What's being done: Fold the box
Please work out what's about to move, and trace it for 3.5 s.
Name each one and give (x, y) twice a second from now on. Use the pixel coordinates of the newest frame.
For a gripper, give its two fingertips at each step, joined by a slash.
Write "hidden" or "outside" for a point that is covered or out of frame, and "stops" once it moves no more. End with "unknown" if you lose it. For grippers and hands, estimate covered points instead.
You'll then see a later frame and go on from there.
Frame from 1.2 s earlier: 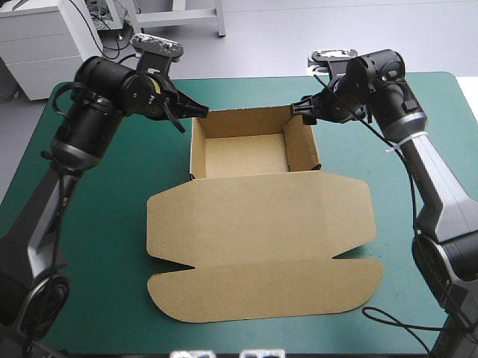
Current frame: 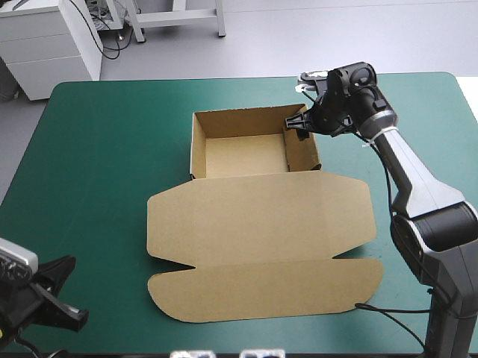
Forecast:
brown cardboard box: (261, 216) (261, 216) (281, 179) (338, 175) (402, 180) (424, 181) stops
left gripper: (73, 258)/(86, 317) (84, 279)/(97, 339) stops
right gripper: (286, 123)/(302, 113) (283, 149)/(297, 142) (302, 120)/(315, 113) (365, 120)/(378, 114) (437, 128)/(449, 124) outside (446, 70)/(463, 62) (404, 158)/(419, 129)

